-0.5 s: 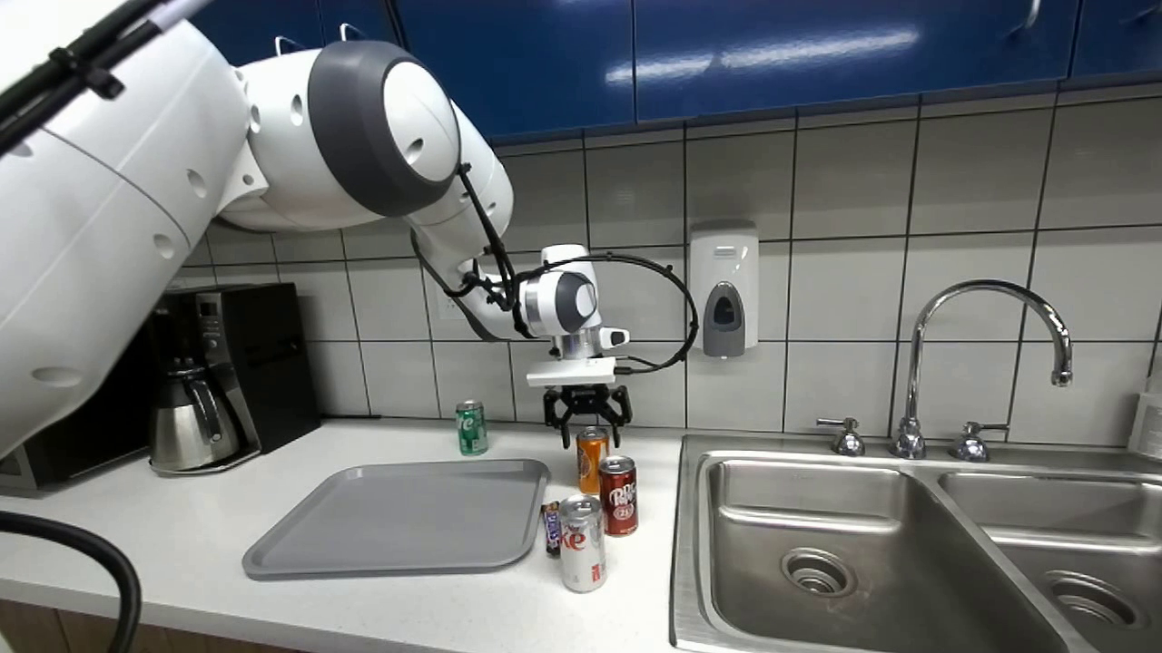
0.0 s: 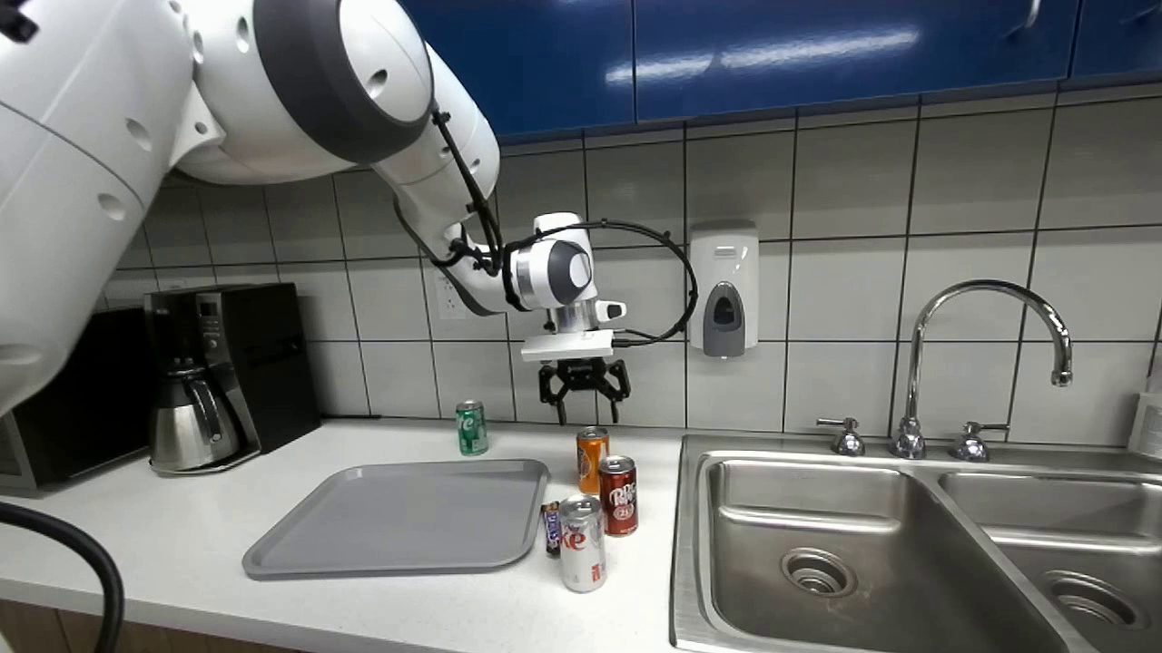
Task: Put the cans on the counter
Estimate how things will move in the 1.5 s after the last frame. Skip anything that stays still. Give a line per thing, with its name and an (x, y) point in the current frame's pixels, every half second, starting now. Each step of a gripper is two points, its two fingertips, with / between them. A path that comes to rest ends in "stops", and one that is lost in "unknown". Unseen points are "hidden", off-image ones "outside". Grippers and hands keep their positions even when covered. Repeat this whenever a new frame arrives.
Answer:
gripper: (615, 422)/(566, 426) (613, 421)/(561, 427) (618, 440)/(561, 448) (617, 445)/(555, 455)

